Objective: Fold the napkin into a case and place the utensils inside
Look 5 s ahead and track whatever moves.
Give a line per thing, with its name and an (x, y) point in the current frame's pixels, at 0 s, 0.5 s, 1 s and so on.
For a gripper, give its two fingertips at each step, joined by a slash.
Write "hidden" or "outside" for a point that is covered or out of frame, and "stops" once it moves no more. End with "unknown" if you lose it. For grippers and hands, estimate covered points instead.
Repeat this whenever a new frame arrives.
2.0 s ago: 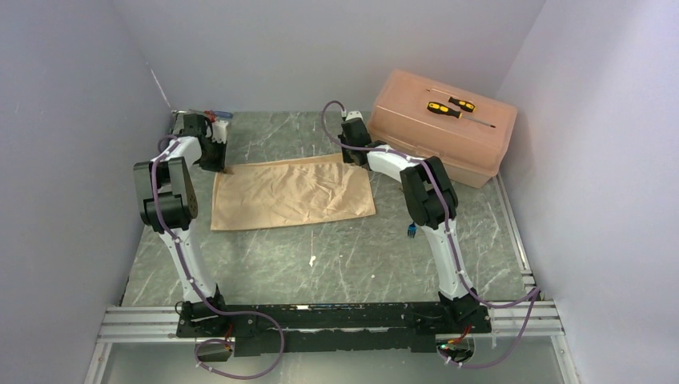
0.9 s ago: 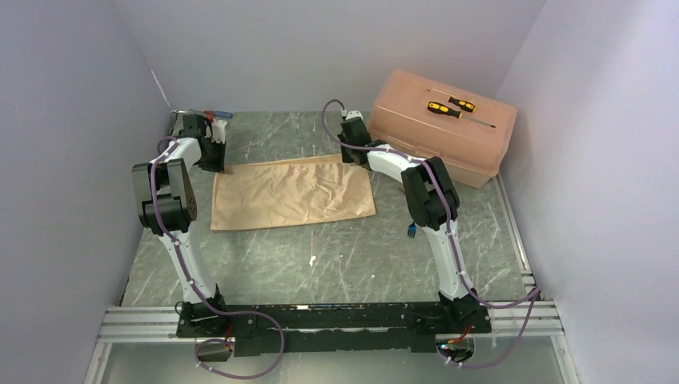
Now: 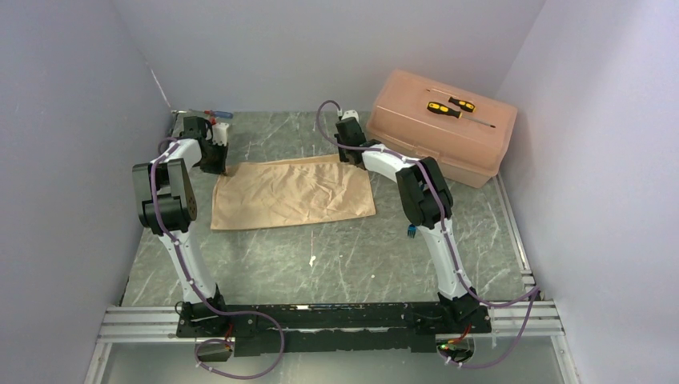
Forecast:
tan cloth napkin: (293, 192) (290, 192) (288, 190) (287, 190) (287, 190) (287, 190) (288, 190) (291, 191) (295, 193) (288, 194) (276, 194)
robot's left gripper: (226, 174)/(226, 174) (218, 173)/(218, 173) (216, 166)/(216, 166) (211, 173)/(224, 172) (209, 171)/(222, 172) (213, 196)/(223, 198) (211, 208)/(220, 212) (209, 207)/(216, 210) (225, 210)/(229, 213) (211, 212)/(213, 212) (209, 210)/(212, 210)
robot's right gripper: (348, 154)/(348, 154) (348, 154)/(348, 154) (348, 154)/(349, 154) (346, 155)/(349, 154) (348, 166)/(369, 166) (355, 214)/(373, 218) (358, 210)/(373, 216) (368, 211)/(368, 212) (378, 208)/(379, 208) (308, 194)/(308, 194) (245, 221)/(245, 221)

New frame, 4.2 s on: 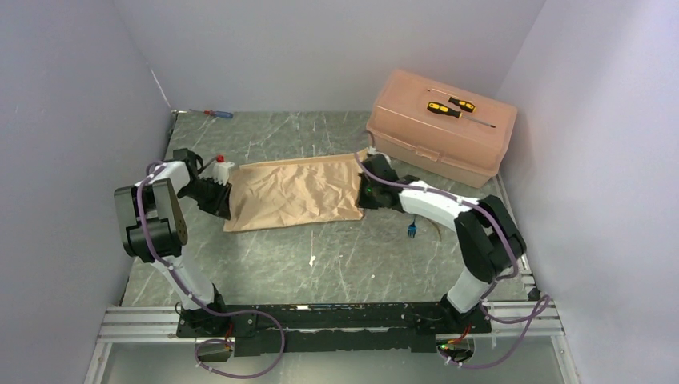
tan cloth napkin: (296, 193) (283, 194) (270, 195) (264, 195) (264, 195) (263, 195) (271, 198) (288, 204) (304, 210) (312, 213) (312, 213)
robot's left gripper: (226, 216)/(230, 217) (208, 210)/(211, 210) (209, 211)/(212, 211) (208, 206)/(214, 206) (228, 208)/(236, 209) (226, 217)/(234, 220) (225, 217)/(232, 219) (239, 204)/(244, 208) (272, 206)/(276, 211) (261, 170)/(269, 176) (283, 224)/(287, 227)
robot's right gripper: (357, 204)/(358, 204) (273, 204)/(273, 204) (239, 221)/(240, 220) (242, 211)/(257, 205) (302, 153)/(318, 152) (293, 166)/(305, 166) (295, 167)/(295, 167) (325, 186)/(325, 186) (361, 207)/(362, 207) (356, 197)/(365, 198) (342, 209)/(342, 209)

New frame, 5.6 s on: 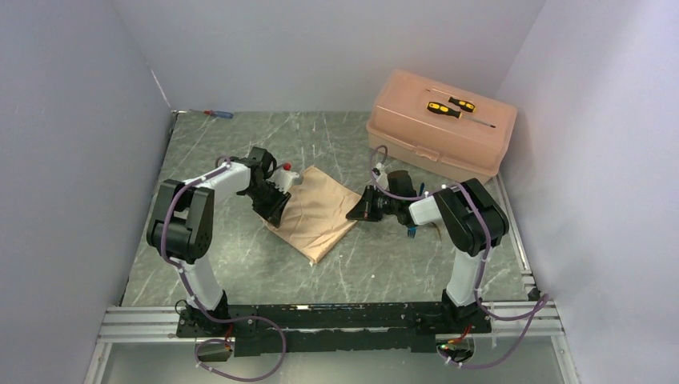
robot's left gripper: (275, 222)/(279, 226) (274, 219)/(278, 223) (273, 218)/(278, 222) (288, 202)/(293, 205) (274, 224)/(276, 224) (260, 217)/(263, 217) (255, 205)/(260, 205) (251, 208)/(256, 209) stops
robot's right gripper: (347, 216)/(347, 216) (315, 226)/(316, 226) (307, 246)/(307, 246) (308, 246)/(308, 245) (307, 245)/(308, 245) (308, 245)/(308, 245) (307, 154)/(318, 149) (313, 178)/(323, 172) (314, 173)/(323, 168) stops

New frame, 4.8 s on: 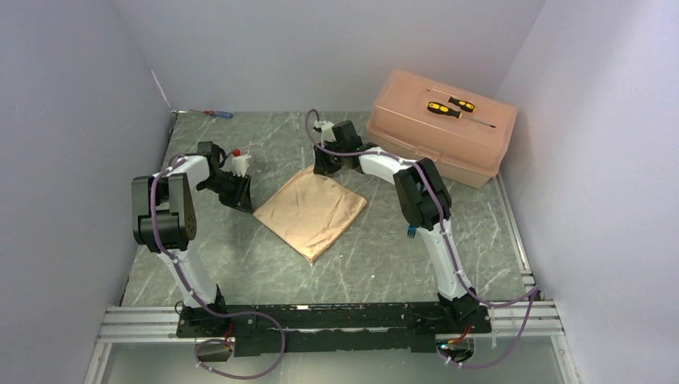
robot's left gripper: (248, 210)/(253, 211) (248, 210)/(252, 211) (248, 210)/(252, 211) (248, 210)/(252, 211) (247, 209)/(251, 210) (246, 208)/(250, 209) (244, 198)/(248, 199) (257, 195)/(261, 197) (265, 213)/(269, 215) (259, 210)/(262, 211) (257, 211)/(260, 212)
robot's right gripper: (315, 172)/(318, 170) (314, 170)/(317, 168) (317, 171)/(318, 171) (308, 176)/(309, 175) (315, 214)/(316, 213) (318, 240)/(320, 238) (315, 250)/(321, 242) (321, 260)/(328, 249) (329, 230)/(336, 224) (345, 210)/(347, 210) (348, 217)/(350, 217)

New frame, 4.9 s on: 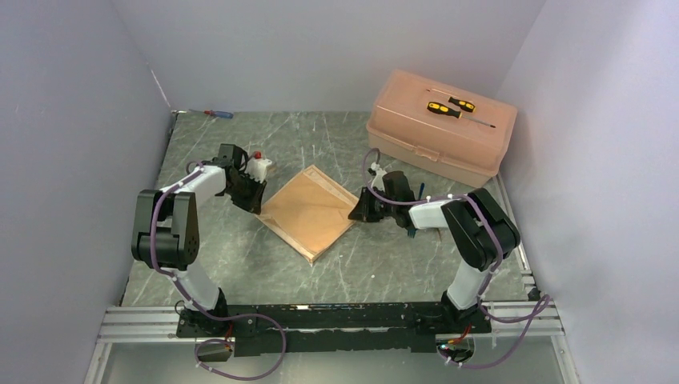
robot's left gripper: (258, 210)/(260, 212) (255, 210)/(259, 212) (251, 210)/(257, 212) (262, 191)/(267, 193) (275, 211)/(277, 212) (269, 214)/(271, 215) (265, 214)/(268, 215) (262, 198)/(265, 200) (254, 221)/(256, 223) (255, 214)/(257, 216) (257, 213)/(257, 213)
robot's right gripper: (349, 216)/(351, 216) (341, 215)/(345, 215) (319, 243)/(321, 243) (319, 243)/(321, 242) (323, 247)/(325, 245) (326, 250)/(328, 248) (338, 219)/(342, 218) (347, 211)/(350, 211) (348, 210)/(351, 210) (316, 187)/(320, 186) (298, 192)/(302, 191)

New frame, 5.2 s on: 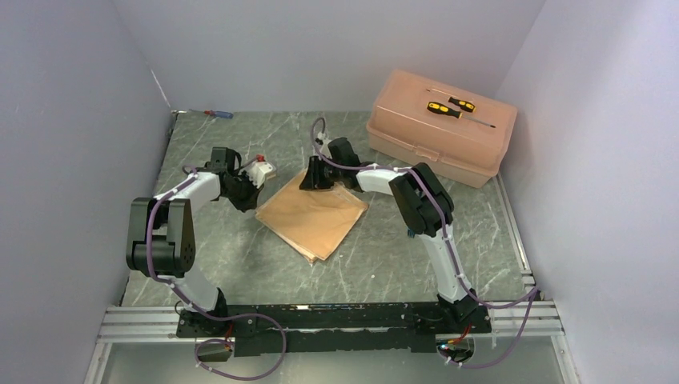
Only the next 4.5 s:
robot's left gripper: (256, 206)/(256, 206) (254, 200)/(257, 202) (241, 181)/(247, 187) (244, 179)/(250, 186) (253, 191)/(258, 209) (270, 208)/(267, 234) (278, 215)/(271, 236) (279, 212)/(274, 224) (278, 220)/(278, 220) (278, 222)/(278, 222)
robot's right gripper: (301, 187)/(305, 187) (311, 181)/(321, 179) (300, 253)/(320, 228) (306, 262)/(322, 240) (316, 254)/(321, 248) (322, 250)/(323, 250) (325, 242)/(326, 241) (327, 241)/(328, 241) (320, 251)/(334, 233) (315, 260)/(327, 241)

